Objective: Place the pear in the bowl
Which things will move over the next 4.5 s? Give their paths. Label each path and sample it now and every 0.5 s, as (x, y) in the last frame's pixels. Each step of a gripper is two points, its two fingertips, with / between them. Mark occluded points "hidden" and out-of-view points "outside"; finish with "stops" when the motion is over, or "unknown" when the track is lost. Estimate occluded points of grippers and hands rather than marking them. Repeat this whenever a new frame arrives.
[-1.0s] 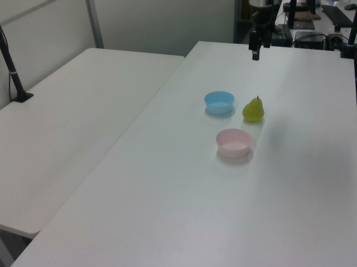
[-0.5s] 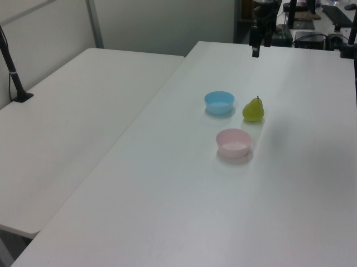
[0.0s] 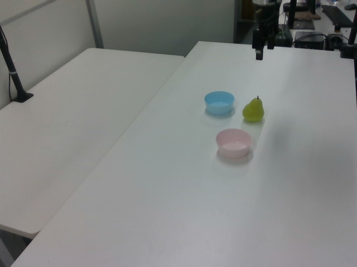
green pear: (253, 111) (253, 111) (253, 111) (253, 111) (251, 108) (242, 93) (234, 104) (231, 130) (231, 137) (232, 139)
gripper: (270, 50)/(260, 60) (267, 70)/(259, 81) (260, 96)/(254, 109) (258, 109)/(254, 123) (255, 110)/(251, 121) (247, 86)/(243, 97) (236, 105)/(232, 117) (234, 129)/(231, 143) (235, 128)/(231, 145) (239, 96)/(233, 111)

